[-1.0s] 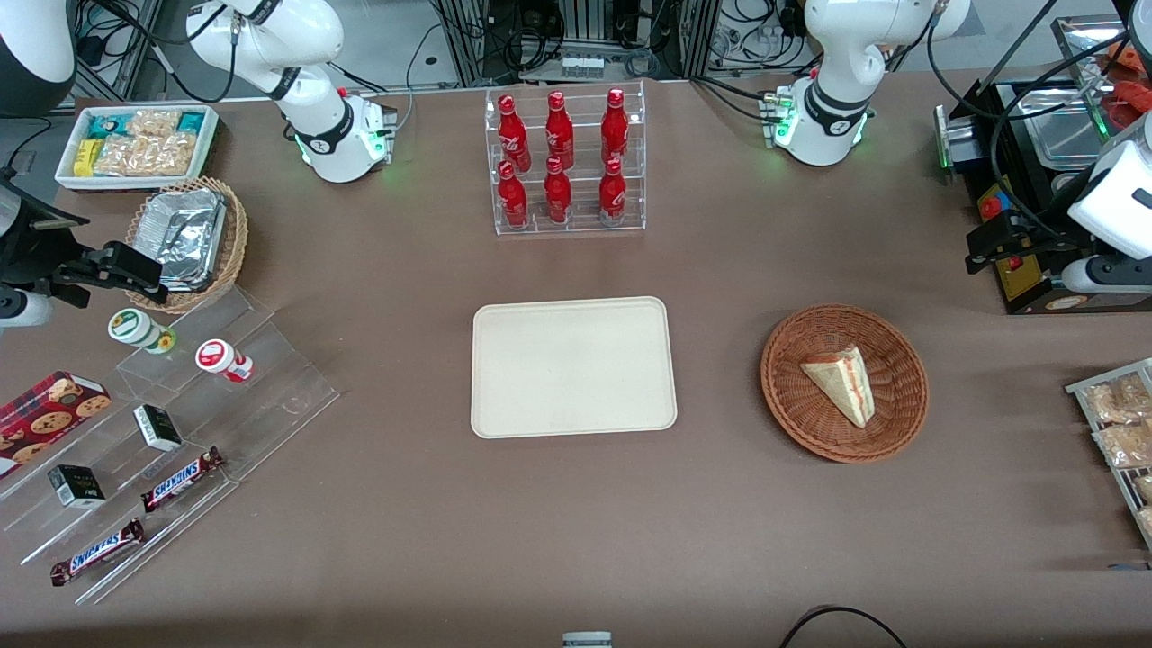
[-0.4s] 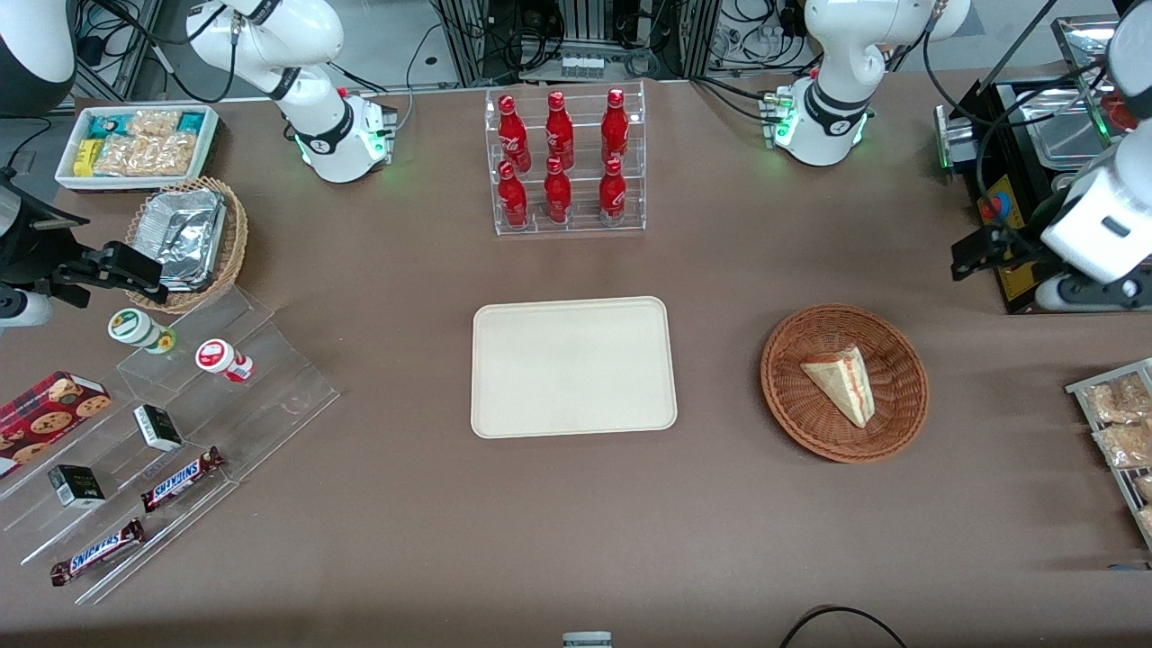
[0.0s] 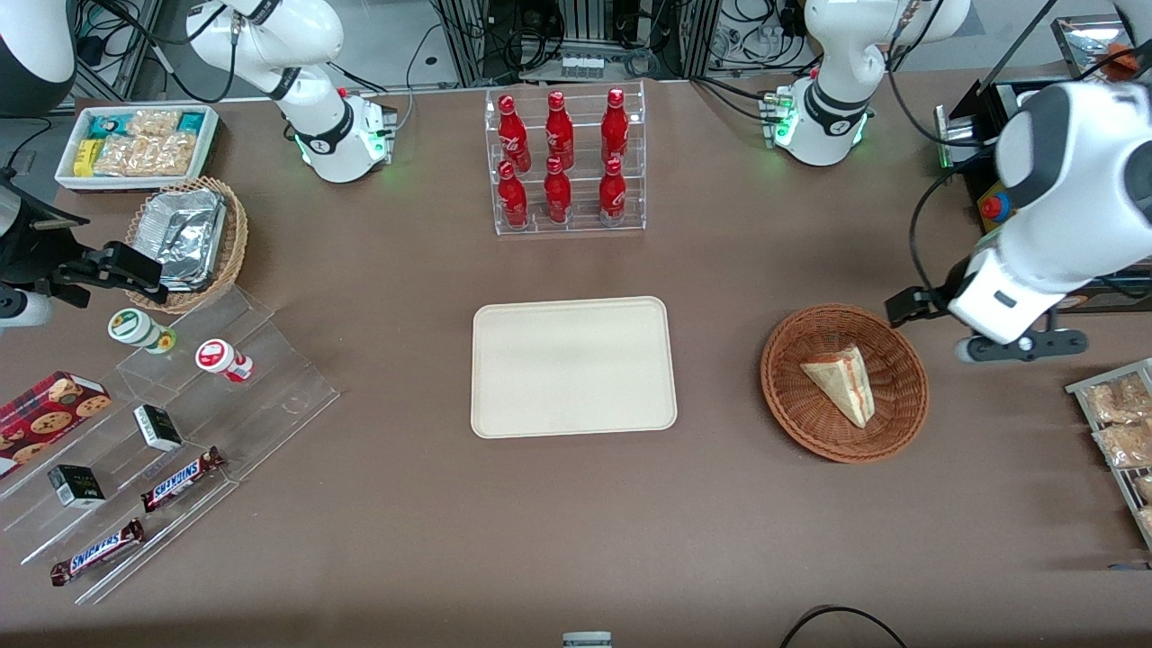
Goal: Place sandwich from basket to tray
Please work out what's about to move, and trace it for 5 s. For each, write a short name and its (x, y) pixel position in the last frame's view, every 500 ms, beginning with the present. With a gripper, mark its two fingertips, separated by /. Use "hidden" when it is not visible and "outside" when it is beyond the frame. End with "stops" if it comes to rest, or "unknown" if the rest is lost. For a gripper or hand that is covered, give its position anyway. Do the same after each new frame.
triangular sandwich: (842, 383) (842, 383) (842, 383) (842, 383) (842, 383) (840, 379) (835, 373) (748, 385) (682, 382) (614, 365) (581, 362)
gripper: (895, 321)/(958, 315) (861, 358)/(909, 337) (840, 370)/(881, 345) (833, 377)/(874, 353) (825, 385)/(862, 360) (838, 373)/(852, 364) (832, 357)/(845, 351) (739, 359)/(748, 356) (674, 361)/(683, 360) (605, 341)/(613, 342) (579, 345)/(588, 346)

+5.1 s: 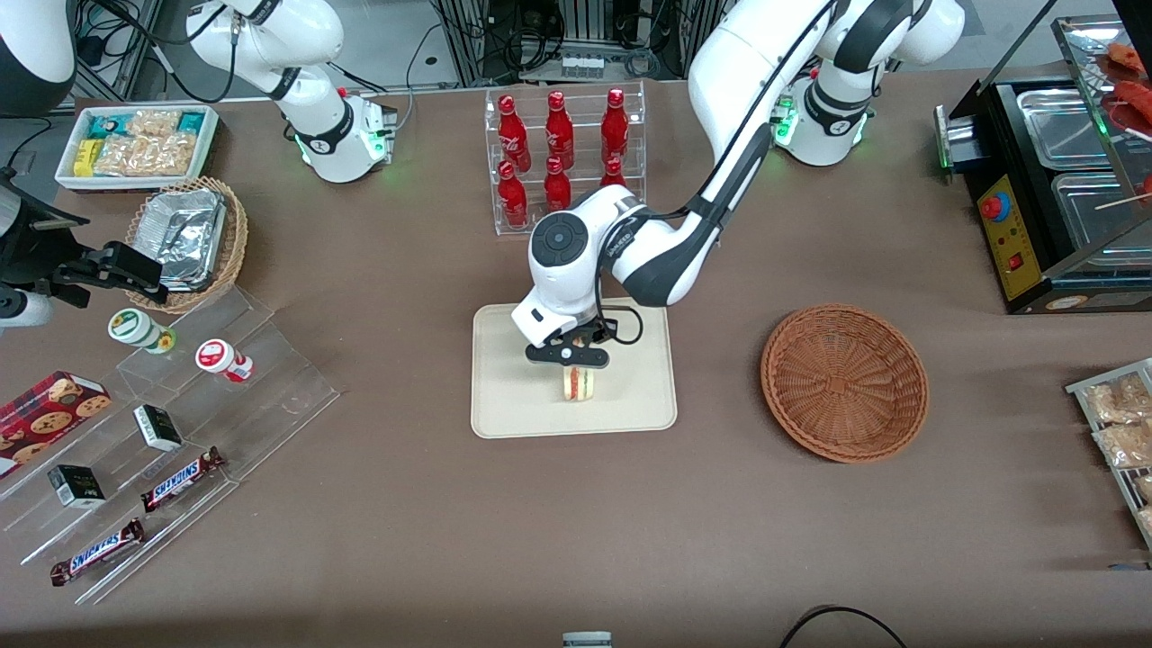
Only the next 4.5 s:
gripper: (578, 345)/(586, 346) (568, 348)/(575, 349) (559, 346)/(582, 346) (542, 347)/(592, 347) (583, 349)/(639, 340) (652, 349)/(712, 332) (750, 326)/(815, 304) (874, 287)/(947, 271) (959, 261)/(1036, 255) (982, 238)/(1061, 235)

